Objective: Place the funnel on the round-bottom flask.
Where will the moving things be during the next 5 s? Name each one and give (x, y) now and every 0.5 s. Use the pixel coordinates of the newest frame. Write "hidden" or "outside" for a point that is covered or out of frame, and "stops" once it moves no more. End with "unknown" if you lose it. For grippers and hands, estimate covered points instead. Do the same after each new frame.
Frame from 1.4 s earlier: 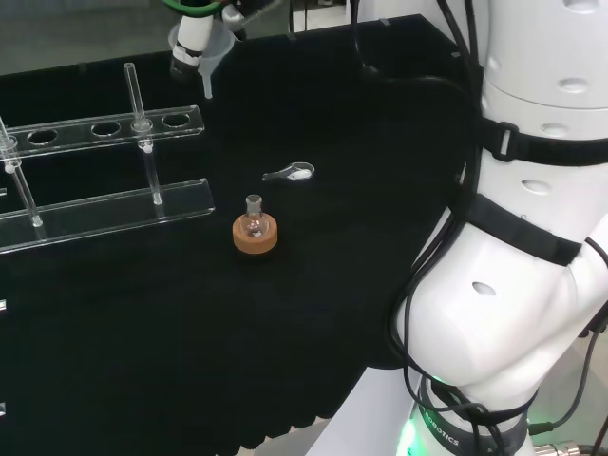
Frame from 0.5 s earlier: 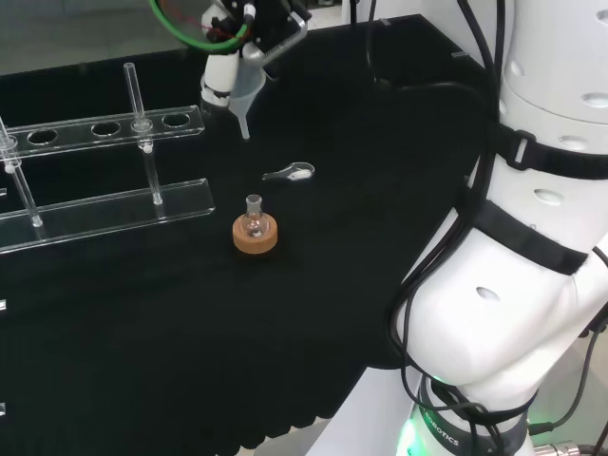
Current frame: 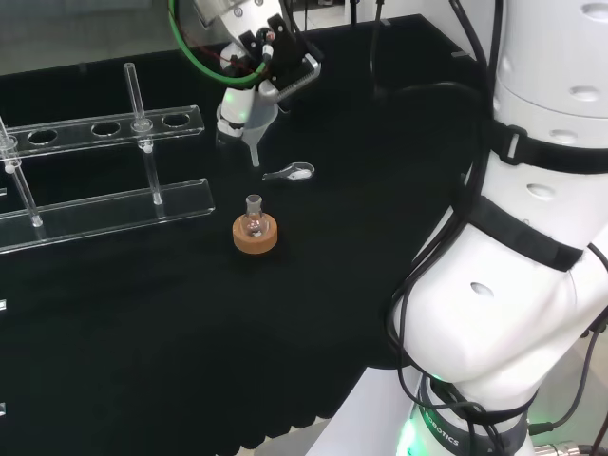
translucent plastic funnel: (249, 123) (250, 134) (251, 144) (251, 152) (250, 157) (246, 161) (244, 164) (246, 167) (249, 170) stops
robot's hand: (241, 127) (243, 145) (244, 151) (245, 155) (244, 159) (240, 162) (233, 168) (232, 171) (240, 173) (245, 174) (248, 175)

